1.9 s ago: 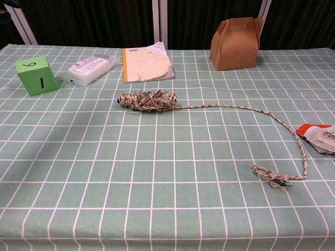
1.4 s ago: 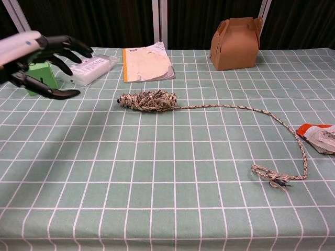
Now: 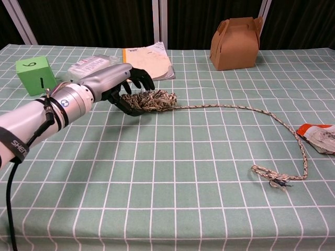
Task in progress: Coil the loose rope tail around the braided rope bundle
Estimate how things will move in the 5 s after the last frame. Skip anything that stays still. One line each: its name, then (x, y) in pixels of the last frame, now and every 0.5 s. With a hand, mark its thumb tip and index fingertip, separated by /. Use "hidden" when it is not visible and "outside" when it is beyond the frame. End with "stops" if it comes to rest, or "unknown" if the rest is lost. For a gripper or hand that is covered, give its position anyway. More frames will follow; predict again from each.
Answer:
braided rope bundle with tail: (193, 116) (193, 116) (193, 116) (192, 109) (184, 87) (176, 75) (174, 73) (172, 71) stops
left robot hand: (143, 112)/(154, 89) (143, 111)/(152, 92) (144, 109)/(151, 92) (151, 96)/(151, 83) (146, 66)/(146, 52) (139, 49)/(139, 34) (137, 47)/(136, 31) (135, 44)/(134, 28) (133, 42)/(132, 26) stops
right robot hand: outside outside outside outside outside (315, 102)/(310, 87) (285, 109)/(283, 97) (253, 116)/(255, 107) (242, 119)/(245, 113) (241, 120)/(244, 116) (242, 119)/(244, 117)

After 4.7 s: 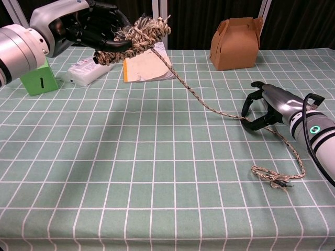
braided rope bundle with tail: (170, 71) (170, 71) (167, 61) (165, 48) (165, 52) (166, 58) (162, 55) (145, 39) (126, 13) (259, 39) (221, 65)
left robot hand: (132, 44)/(131, 28) (132, 44)/(131, 29) (133, 35)/(133, 19) (137, 31)/(135, 11) (145, 50)/(146, 30) (156, 65)/(156, 46) (158, 65)/(155, 47) (141, 48)/(135, 32) (116, 16)/(108, 6) outside outside
right robot hand: (241, 120)/(243, 116) (242, 119)/(244, 117) (243, 102)/(245, 101) (230, 52)/(232, 49) outside outside outside outside (195, 12)/(195, 7) (234, 11)/(231, 17) (231, 17)/(228, 23)

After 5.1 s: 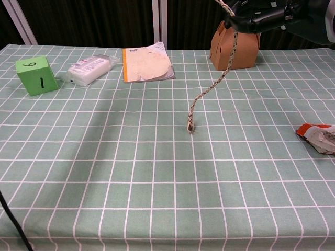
braided rope bundle with tail: (214, 71) (198, 34) (141, 24) (154, 46) (157, 55) (142, 45) (111, 26) (101, 8) (116, 5) hidden (115, 14)
left robot hand: outside outside (117, 3)/(119, 0) (139, 43)/(140, 28) (153, 60)/(150, 40) (142, 50)/(136, 32) (113, 28)/(104, 17) (99, 3)/(90, 0) outside outside outside
right robot hand: (230, 18)/(227, 24) (216, 12)/(215, 16) outside outside outside outside outside outside (185, 2)/(183, 4) (185, 9)/(184, 13) (177, 34)/(183, 16)

